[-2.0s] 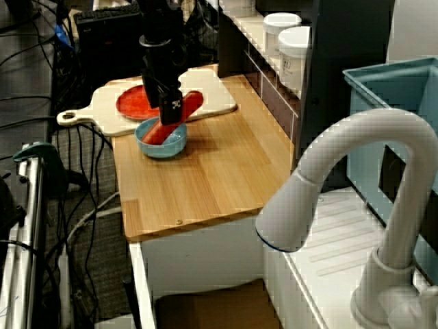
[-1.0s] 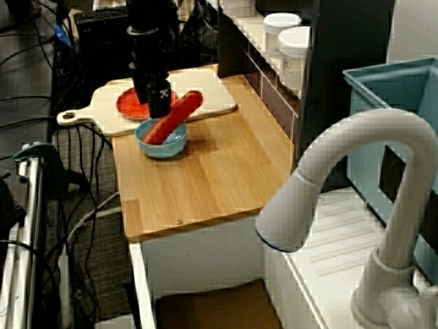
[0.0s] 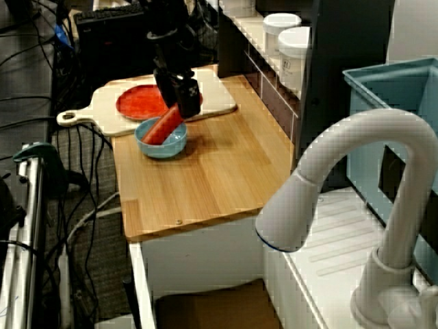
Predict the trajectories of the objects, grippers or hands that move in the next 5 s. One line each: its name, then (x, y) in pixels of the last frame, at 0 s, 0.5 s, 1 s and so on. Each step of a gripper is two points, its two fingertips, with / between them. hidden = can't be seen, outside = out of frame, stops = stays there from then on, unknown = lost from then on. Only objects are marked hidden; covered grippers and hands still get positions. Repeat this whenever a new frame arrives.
red sausage: (172, 119) (173, 123) (164, 105) (156, 63) (151, 58) (136, 69) (131, 79) (138, 88) (138, 98) stops
black robot gripper: (191, 116)/(174, 105) (193, 125)/(180, 113) (185, 105)/(171, 91) (177, 65)/(165, 52) (171, 62)/(161, 49) (156, 73)/(148, 60) (149, 83)/(140, 69) (157, 89)/(144, 77) (159, 92)/(143, 84) (148, 91)/(134, 83) (133, 90)/(120, 83)

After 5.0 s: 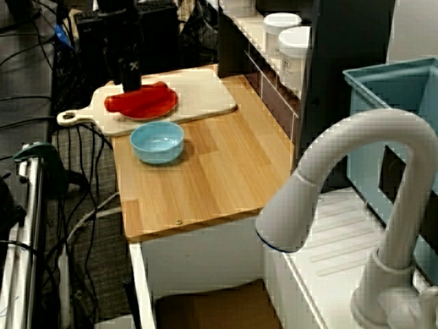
red sausage: (136, 97) (136, 97) (136, 97) (135, 96) (129, 90) (130, 98) (131, 96) (139, 113) (146, 140) (142, 137) (138, 134)
light blue bowl: (157, 142) (157, 142) (157, 142) (157, 142) (157, 142) (159, 144) (162, 149) (175, 170) (183, 186) stops
red plate: (147, 102) (147, 102) (147, 102) (147, 102) (147, 102) (147, 102) (149, 104) (153, 116) stops
black robot gripper: (133, 90)/(120, 83) (139, 90)/(126, 82) (142, 95)/(130, 86) (142, 108)/(132, 96) (148, 121)/(139, 106) (152, 126)/(144, 112) (155, 130)/(146, 116) (167, 149)/(158, 134) (176, 164)/(167, 149) (163, 161)/(156, 146) (150, 157)/(144, 142)

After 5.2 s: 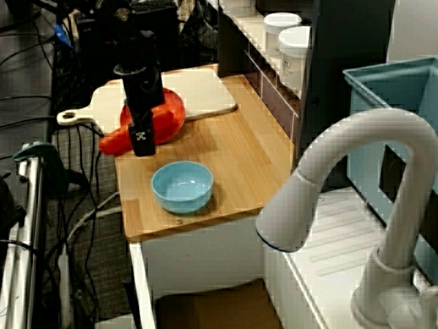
red sausage: (137, 133) (139, 135) (141, 138) (143, 140) (144, 141) (146, 143) (153, 148) (158, 152) (160, 154) (162, 155) (164, 156)
light blue bowl: (183, 186) (183, 186) (183, 186) (183, 186) (185, 187) (197, 193) (210, 200) stops
black robot gripper: (145, 156)/(140, 141) (142, 162)/(145, 145) (139, 168)/(150, 149) (136, 174)/(155, 153) (142, 187)/(165, 165) (154, 203)/(178, 180) (163, 214)/(186, 189) (163, 201)/(184, 178) (162, 180)/(180, 160) (162, 158)/(176, 142) (190, 156)/(196, 138)

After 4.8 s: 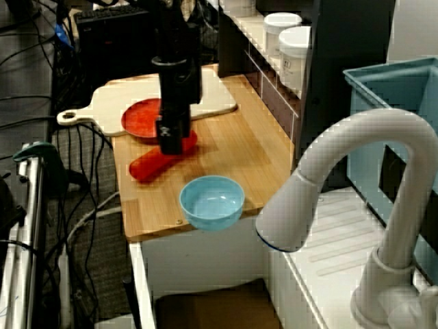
light blue bowl: (212, 202) (212, 202) (212, 202) (212, 204) (223, 229) (251, 289) (268, 324) stops
black robot gripper: (172, 154)/(180, 137) (218, 158)/(220, 139) (224, 167)/(227, 148) (214, 176)/(218, 157) (204, 186)/(209, 167) (193, 200)/(199, 179) (179, 192)/(183, 171) (166, 157)/(162, 139) (167, 143)/(158, 130) (169, 136)/(156, 125) (173, 150)/(159, 137)

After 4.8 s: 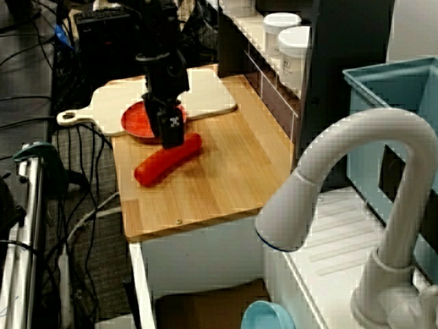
red sausage: (168, 159) (168, 159) (167, 158) (168, 157) (162, 153) (154, 130) (154, 116) (157, 107) (158, 103) (157, 106) (157, 109)
black robot gripper: (173, 147)/(159, 135) (173, 154)/(158, 140) (170, 162)/(157, 147) (170, 165)/(160, 150) (163, 162)/(155, 146) (155, 138)/(146, 123) (155, 124)/(146, 109) (158, 114)/(148, 100) (159, 110)/(148, 97) (157, 113)/(145, 100) (155, 115)/(143, 104)

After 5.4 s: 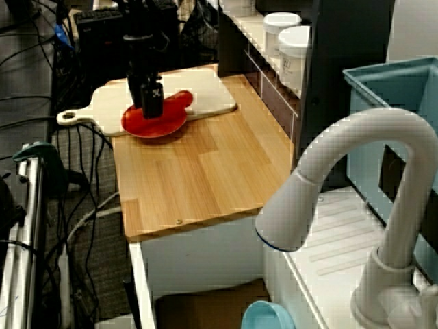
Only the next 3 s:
black robot gripper: (153, 117)/(140, 107) (145, 107)/(133, 98) (136, 97)/(126, 90) (139, 90)/(130, 83) (143, 96)/(135, 88) (144, 100)/(137, 90) (145, 100)/(138, 91)

